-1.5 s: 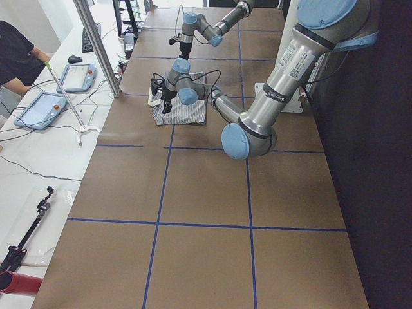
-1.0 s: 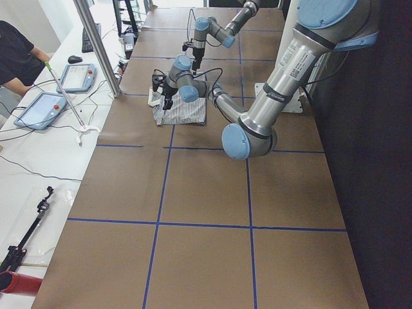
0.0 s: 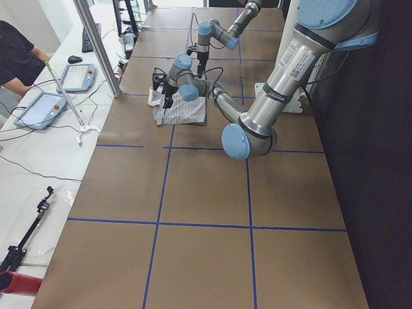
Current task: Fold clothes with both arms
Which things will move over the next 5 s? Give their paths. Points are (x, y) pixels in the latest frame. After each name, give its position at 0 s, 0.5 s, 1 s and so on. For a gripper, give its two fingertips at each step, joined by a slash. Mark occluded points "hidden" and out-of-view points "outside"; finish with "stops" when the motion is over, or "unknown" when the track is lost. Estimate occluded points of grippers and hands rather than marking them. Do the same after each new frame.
striped shirt: (180, 100) (180, 99) (180, 98) (193, 91) (207, 84) (212, 83) (218, 81) stops
robot's left gripper: (165, 108)/(164, 95) (165, 108)/(164, 95) (165, 109)/(164, 95) (166, 107)/(165, 94) (169, 103)/(168, 90) (176, 100)/(174, 86) (196, 94)/(192, 81) (230, 95)/(222, 85) (235, 104)/(226, 95) (234, 107)/(225, 99) (232, 107)/(224, 99)
robot's right gripper: (201, 79)/(204, 73) (202, 79)/(204, 74) (202, 76)/(202, 75) (211, 69)/(212, 69) (237, 64)/(238, 64) (248, 62)/(248, 61) (243, 64)/(245, 58) (229, 60)/(232, 53) (221, 54)/(224, 49) stops

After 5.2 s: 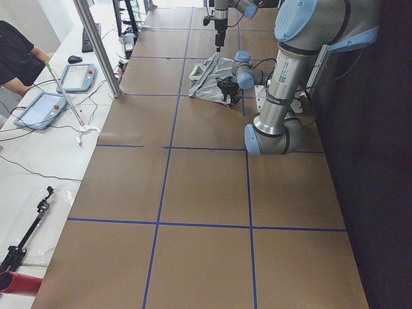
striped shirt: (218, 80) (214, 82) (210, 84) (205, 87) (197, 91) (189, 95) (183, 97) stops
robot's left gripper: (231, 107)/(225, 101) (227, 103)/(227, 103) (215, 104)/(215, 103) (191, 103)/(190, 103) (162, 101)/(162, 100) (145, 99)/(145, 99) (141, 102)/(141, 95) (149, 101)/(150, 88) (170, 101)/(171, 88) (188, 101)/(189, 88) (191, 102)/(192, 89)
robot's right gripper: (219, 53)/(223, 48) (219, 53)/(222, 47) (219, 53)/(222, 47) (217, 53)/(221, 48) (216, 55)/(220, 50) (215, 55)/(219, 50) (213, 56)/(216, 51) (207, 60)/(209, 54) (203, 68)/(204, 61) (206, 80)/(207, 72) (212, 86)/(211, 77)

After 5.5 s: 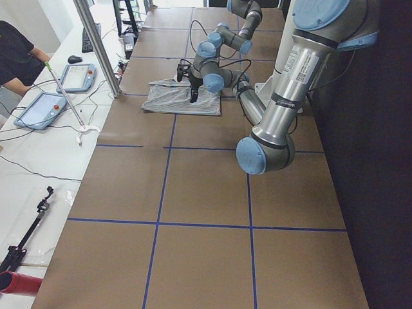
robot's right gripper: (214, 88)/(213, 78) (215, 89)/(213, 79) (216, 88)/(214, 77) (216, 87)/(215, 76) (215, 82)/(213, 71) (214, 74)/(213, 63) (204, 78)/(202, 67) (199, 85)/(197, 75) stops

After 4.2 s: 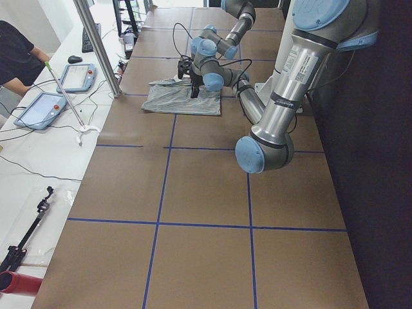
robot's left gripper: (192, 98)/(193, 84) (192, 98)/(192, 84) (192, 97)/(192, 83) (192, 95)/(193, 81) (192, 96)/(192, 81) (189, 95)/(190, 81) (189, 92)/(189, 77) (190, 89)/(190, 75) (190, 87)/(191, 72) stops
robot's right gripper: (202, 85)/(199, 74) (202, 85)/(199, 74) (199, 81)/(197, 70) (194, 71)/(192, 60) (187, 70)/(184, 60) (178, 80)/(176, 70) (179, 83)/(176, 73) (181, 83)/(178, 73) (183, 82)/(180, 71) (182, 80)/(179, 69) (176, 70)/(173, 60)

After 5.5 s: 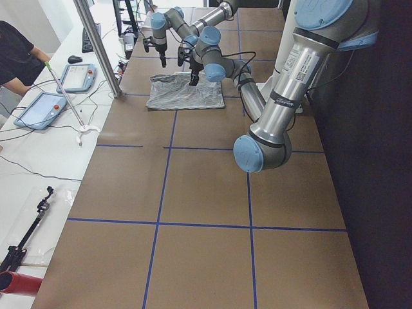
robot's left gripper: (191, 85)/(191, 70) (190, 86)/(191, 70) (190, 85)/(191, 70) (191, 85)/(191, 70) (191, 85)/(191, 70) (192, 85)/(192, 70) (198, 92)/(195, 78) (216, 100)/(209, 89) (217, 105)/(209, 96) (222, 107)/(214, 99) (225, 109)/(217, 101)
robot's right gripper: (167, 67)/(164, 57) (164, 78)/(162, 68) (164, 81)/(162, 71) (167, 81)/(164, 71) (165, 77)/(163, 67) (163, 72)/(160, 62) (168, 64)/(167, 55) (187, 57)/(188, 50) (196, 59)/(197, 52) stops

